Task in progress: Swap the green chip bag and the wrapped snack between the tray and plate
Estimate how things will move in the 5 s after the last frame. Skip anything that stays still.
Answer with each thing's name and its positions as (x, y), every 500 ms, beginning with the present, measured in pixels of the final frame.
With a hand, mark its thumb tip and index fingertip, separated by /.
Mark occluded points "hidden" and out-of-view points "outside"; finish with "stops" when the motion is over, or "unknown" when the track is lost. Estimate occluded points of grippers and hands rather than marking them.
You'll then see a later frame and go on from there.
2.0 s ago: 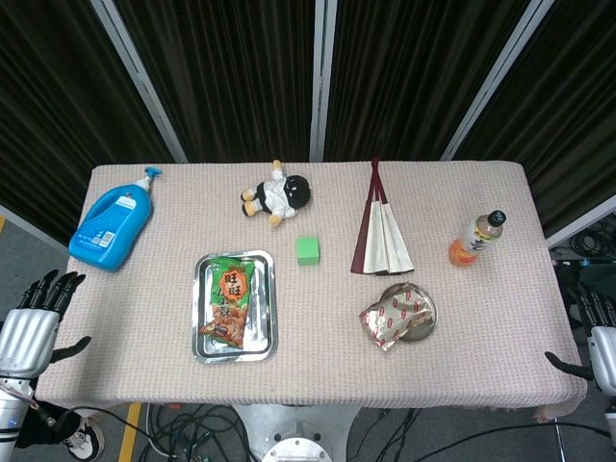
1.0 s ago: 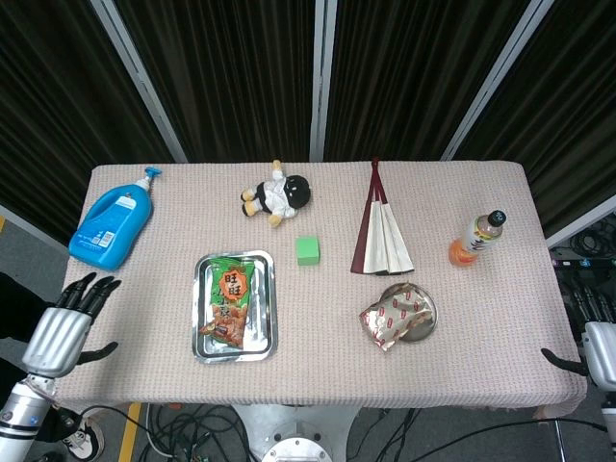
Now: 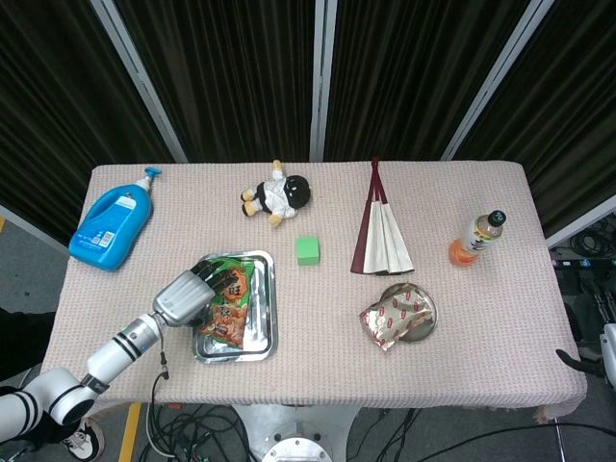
green chip bag: (228, 301) (231, 302) (231, 302) (247, 299) (285, 300) (312, 293) (313, 282) (309, 281) (302, 284) stops
green cube: (307, 250) (307, 250) (307, 250) (307, 250) (307, 250) (307, 250) (306, 242) (305, 238) stops
left robot hand: (212, 321)/(237, 278) (227, 321)/(255, 289) (234, 314)/(254, 294) (249, 309)/(265, 293) (285, 309)/(302, 292) (313, 304)/(331, 287) (314, 294)/(332, 276) (310, 293)/(340, 266) (265, 289)/(303, 254) (172, 298)/(193, 246) (129, 322)/(129, 266)
right robot hand: (557, 350)/(582, 283) (556, 351)/(581, 284) (556, 353)/(582, 285) (559, 353)/(586, 285) (567, 351)/(598, 284) (576, 349)/(610, 284) (578, 350)/(612, 285) (577, 350)/(610, 284) (557, 349)/(575, 282) (506, 343)/(502, 278) (448, 335)/(425, 279)

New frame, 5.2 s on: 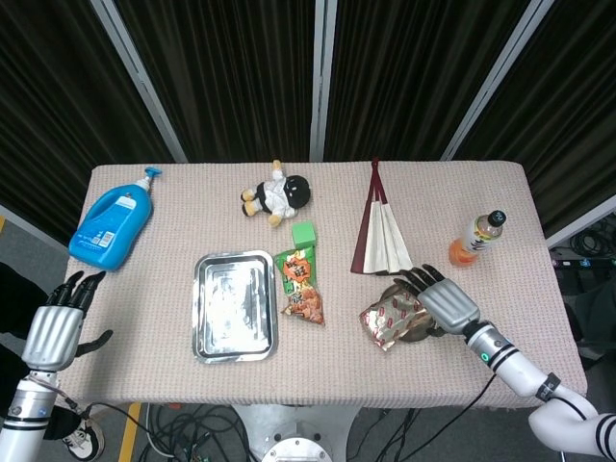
green chip bag: (300, 285) (300, 285) (300, 285) (300, 285) (300, 285) (300, 285) (300, 285) (305, 286) (325, 278) (375, 284) (419, 322)
gold foil wrapped snack: (395, 316) (394, 316) (383, 313) (338, 330) (315, 342) stops
round metal plate: (408, 312) (414, 319) (418, 324) stops
left robot hand: (112, 332)/(104, 273) (104, 333)/(96, 274) (100, 335)/(90, 276) (93, 337)/(82, 278) (89, 339)/(76, 280) (87, 339)/(73, 281) (85, 341)/(71, 282) (83, 342)/(69, 284) (85, 340)/(71, 282) (94, 335)/(83, 276) (106, 332)/(100, 273)
right robot hand: (424, 332)/(395, 280) (404, 329)/(381, 289) (392, 324)/(374, 291) (349, 339)/(330, 306) (336, 348)/(297, 303) (330, 322)/(287, 280) (319, 303)/(278, 269) (308, 302)/(278, 277) (321, 289)/(302, 268) (373, 295)/(356, 272) (425, 335)/(405, 305)

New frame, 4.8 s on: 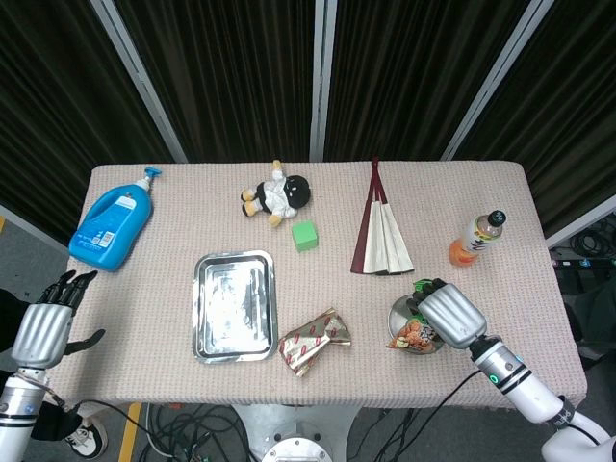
green chip bag: (422, 317) (416, 329) (418, 322) stops
left robot hand: (104, 331)/(96, 272) (110, 333)/(106, 274) (132, 343)/(133, 281) (196, 355)/(223, 300) (260, 355)/(297, 324) (303, 358)/(341, 340) (315, 357)/(350, 339) (314, 355)/(350, 338) (316, 358)/(350, 345) (318, 360)/(345, 350) (319, 361)/(339, 353)
right robot hand: (423, 327)/(408, 302) (427, 347)/(400, 308) (441, 311)/(426, 249) (475, 283)/(490, 209) (518, 275)/(556, 199) (544, 272)/(596, 197) (549, 270)/(605, 197) (549, 268)/(606, 195) (547, 268)/(603, 194) (544, 269)/(596, 196) (542, 269)/(591, 197)

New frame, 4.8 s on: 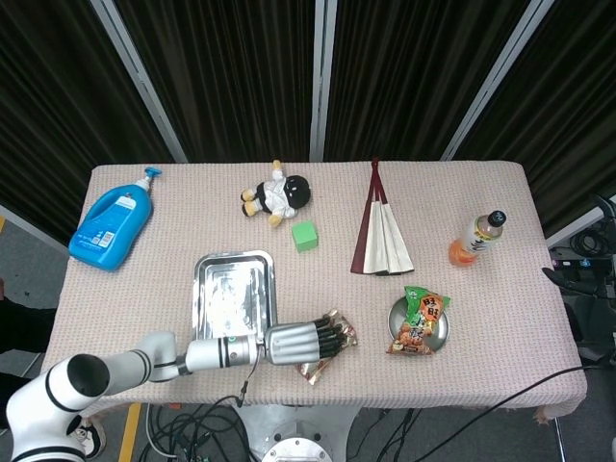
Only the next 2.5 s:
gold foil wrapped snack: (322, 346) (322, 351) (305, 319) (256, 301) (243, 298) (243, 298)
left robot hand: (320, 360)/(340, 351) (318, 362)/(337, 355) (298, 332)/(317, 321) (251, 313)/(269, 297) (224, 300)/(247, 266) (122, 311)/(124, 260)
right robot hand: (543, 269)/(593, 196) (540, 269)/(589, 197) (543, 269)/(592, 197) (535, 270)/(581, 198) (536, 274)/(583, 201) (549, 325)/(579, 255)

